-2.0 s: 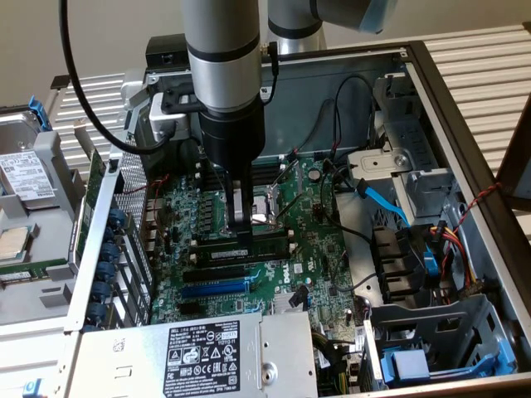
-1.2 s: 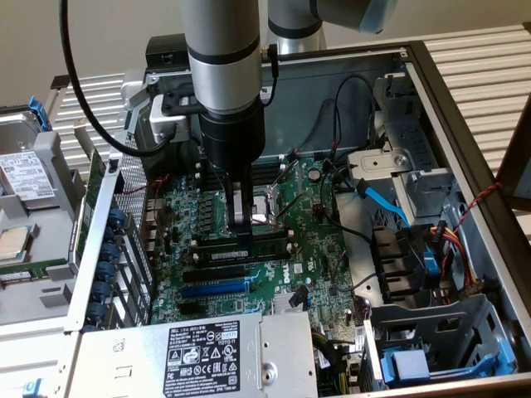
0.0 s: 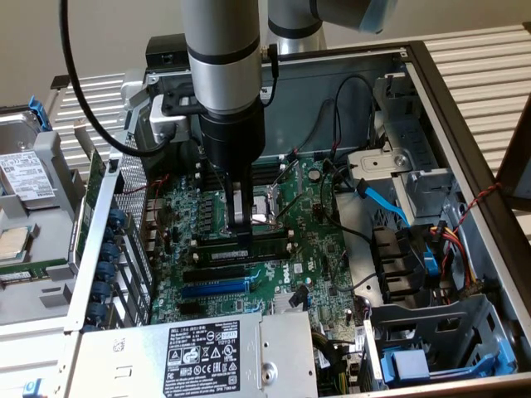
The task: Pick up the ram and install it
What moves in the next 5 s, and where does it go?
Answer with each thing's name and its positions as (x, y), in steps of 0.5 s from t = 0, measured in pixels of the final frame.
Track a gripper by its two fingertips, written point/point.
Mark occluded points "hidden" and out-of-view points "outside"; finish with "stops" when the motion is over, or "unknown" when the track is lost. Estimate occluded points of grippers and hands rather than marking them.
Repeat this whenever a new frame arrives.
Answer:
black robot gripper: (245, 246)/(244, 241) (245, 243)/(244, 237) (244, 239)/(244, 234) (244, 236)/(243, 231) (243, 235)/(243, 229) (242, 233)/(243, 228) stops

